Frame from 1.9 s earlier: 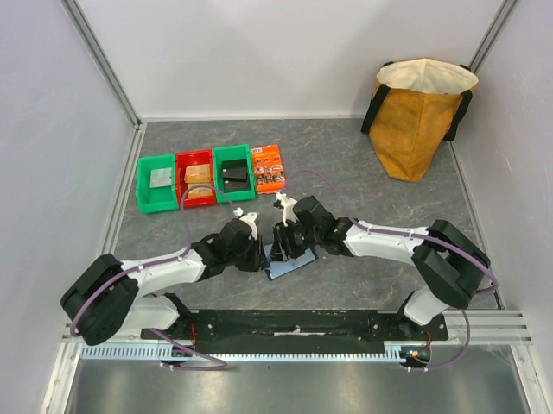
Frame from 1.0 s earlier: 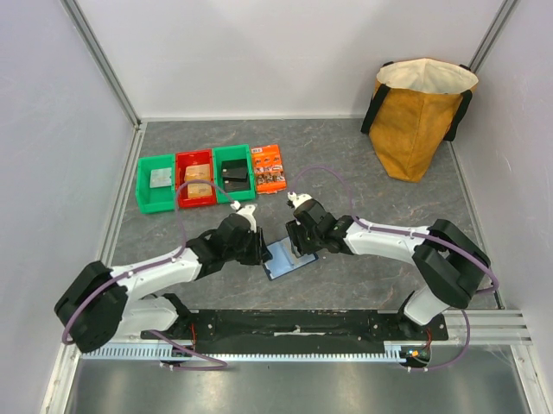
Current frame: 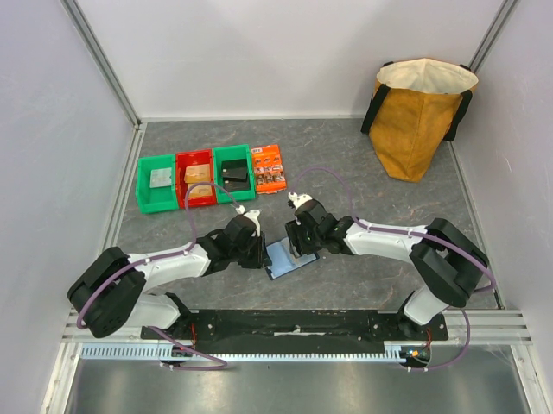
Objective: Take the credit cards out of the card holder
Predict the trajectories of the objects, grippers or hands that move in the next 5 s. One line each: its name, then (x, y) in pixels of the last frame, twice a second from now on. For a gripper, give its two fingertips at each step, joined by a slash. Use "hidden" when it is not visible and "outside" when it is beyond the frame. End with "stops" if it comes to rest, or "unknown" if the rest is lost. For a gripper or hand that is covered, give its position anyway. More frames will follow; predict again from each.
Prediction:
robot's right gripper: (291, 251)/(304, 245) (294, 250)/(298, 249) (279, 258)/(280, 257) (282, 254)/(291, 250) (300, 254)/(314, 249) (302, 257)/(314, 253) (308, 256)/(309, 255) (298, 254)/(298, 254) (276, 271)/(276, 271) (287, 255)/(300, 248) (300, 254)/(314, 248)

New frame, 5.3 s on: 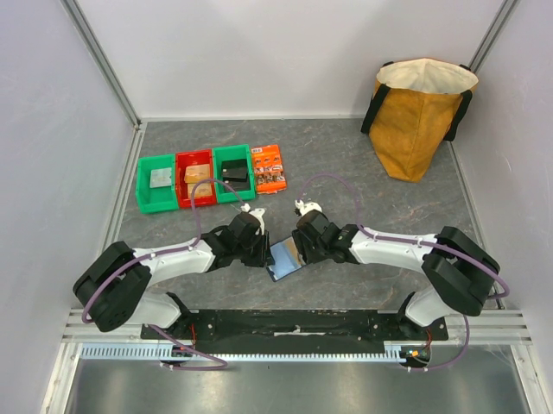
blue card holder: (289, 257) (289, 257) (290, 256) (290, 258) (291, 258) (291, 257) (291, 257) (292, 256) (293, 255) (295, 253) (297, 241)
gold credit card: (296, 250) (296, 250) (293, 249) (284, 255) (283, 257) (283, 257) (284, 257) (288, 254) (293, 251) (299, 247) (304, 240)
robot's left gripper: (270, 262)/(273, 262) (270, 262)/(274, 262) (270, 262)/(274, 263) (267, 258)/(271, 258) (274, 257)/(277, 257) (275, 260)/(275, 260) (274, 260)/(274, 260) (273, 260)/(273, 260) (273, 260)/(273, 260) (273, 260)/(273, 260) (266, 243)/(272, 243)
robot's right gripper: (300, 257)/(314, 252) (303, 257)/(311, 254) (297, 256)/(302, 253) (280, 267)/(286, 263) (288, 245)/(294, 243) (287, 253)/(291, 252) (289, 254)/(289, 254) (294, 251)/(294, 251) (292, 254)/(292, 254) (303, 245)/(303, 245) (318, 226)/(318, 226)

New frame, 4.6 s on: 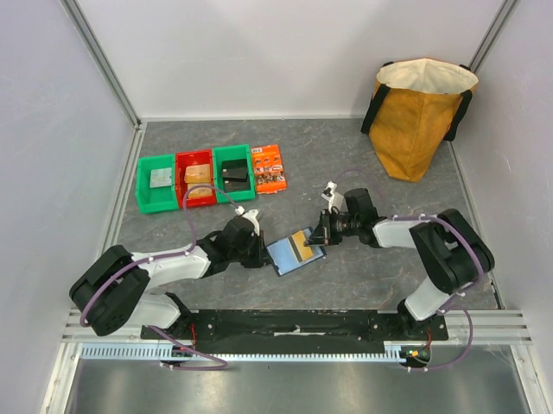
blue card holder: (296, 251) (297, 240) (299, 228) stops
gold credit card: (301, 246) (305, 239) (308, 232) hidden hidden (284, 228) (262, 213) (206, 188) (193, 166) (198, 173) (198, 174)
robot's left gripper: (272, 261)/(272, 261) (267, 240)/(274, 240) (268, 233)/(282, 230) (272, 217)/(285, 211) (279, 223)/(291, 215) (288, 225)/(288, 225) (258, 210)/(258, 210) (195, 184)/(195, 184) (187, 159)/(187, 159) (198, 169)/(199, 168) (180, 161)/(190, 155)
robot's right gripper: (306, 244)/(306, 244) (318, 225)/(318, 225) (316, 229)/(316, 229) (308, 229)/(308, 229) (297, 231)/(297, 231) (294, 236)/(294, 236) (291, 228)/(309, 214) (304, 220)/(323, 213) (306, 222)/(324, 217) (306, 225)/(324, 220) (305, 218)/(325, 212)

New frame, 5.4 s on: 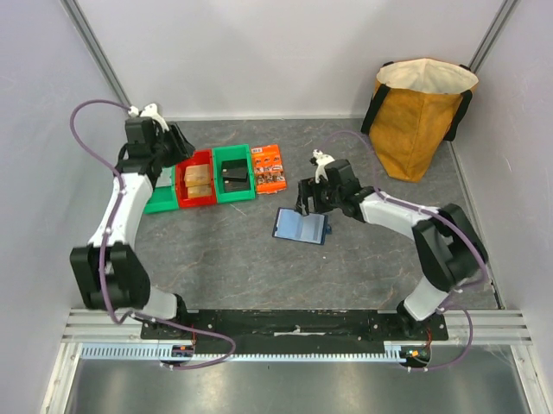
blue card holder: (300, 226) (300, 226) (300, 257) stops
robot's left gripper: (182, 153)/(194, 149) (232, 206)/(243, 206) (254, 242)/(263, 243) (283, 253)/(290, 254) (285, 261)/(289, 262) (286, 261)/(289, 262) (285, 263)/(287, 263) (280, 259)/(283, 260) (286, 260)/(286, 260) stops
robot's right gripper: (297, 208)/(316, 203) (283, 218)/(299, 209) (283, 245)/(298, 233) (307, 248)/(320, 241) (315, 252)/(323, 248) (315, 248)/(316, 248) (297, 261)/(300, 258) (299, 258)/(305, 254) (300, 250)/(305, 248) stops

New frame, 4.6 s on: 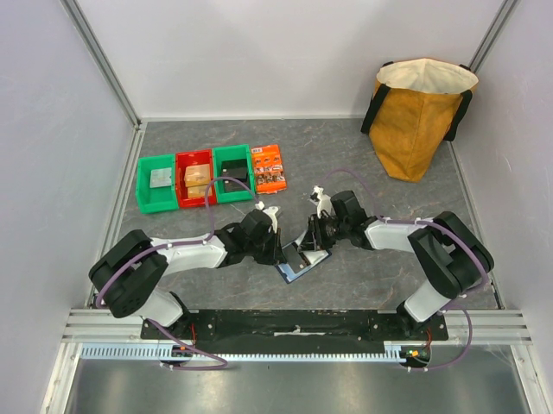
black credit card: (296, 257) (298, 255) (300, 254) (304, 251) (311, 232) (314, 218) (307, 216) (297, 215) (284, 221) (282, 238) (278, 239)
robot's left gripper: (285, 261)/(285, 261) (285, 261)/(285, 261) (286, 261)/(286, 261) (286, 261)/(286, 261) (281, 258)/(287, 258) (286, 229)/(298, 230) (294, 225)/(299, 224) (292, 222)/(292, 222) (278, 225)/(278, 225) (271, 242)/(271, 242) (269, 246)/(269, 246)
robot's right gripper: (299, 249)/(302, 248) (302, 249)/(302, 249) (301, 249)/(305, 248) (304, 246)/(304, 246) (321, 227)/(321, 227) (317, 212)/(317, 212) (309, 210)/(309, 210) (305, 213)/(308, 214) (297, 210)/(307, 199) (296, 235)/(297, 220) (286, 236)/(286, 236)

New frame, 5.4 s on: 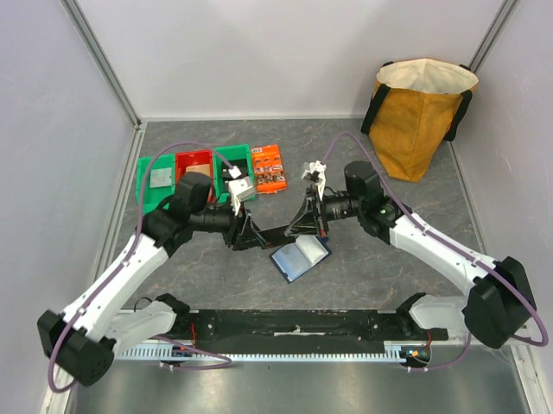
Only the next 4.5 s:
black credit card: (276, 236) (277, 218) (276, 215) (266, 208) (244, 189) (232, 168) (234, 165) (235, 169) stops
robot's left gripper: (261, 232)/(266, 242) (257, 222)/(264, 227) (262, 212)/(264, 214) (258, 208)/(258, 208) (232, 192)/(232, 192) (223, 166)/(223, 166) (231, 158)/(231, 158) (226, 161)/(234, 157) (219, 150)/(230, 146) (243, 199)/(253, 198)
robot's right gripper: (286, 232)/(286, 232) (289, 218)/(289, 218) (287, 215)/(287, 215) (291, 216)/(293, 214) (309, 214)/(319, 212) (313, 221)/(326, 218) (315, 222)/(329, 218) (316, 221)/(331, 216) (317, 226)/(332, 218) (299, 255)/(313, 241)

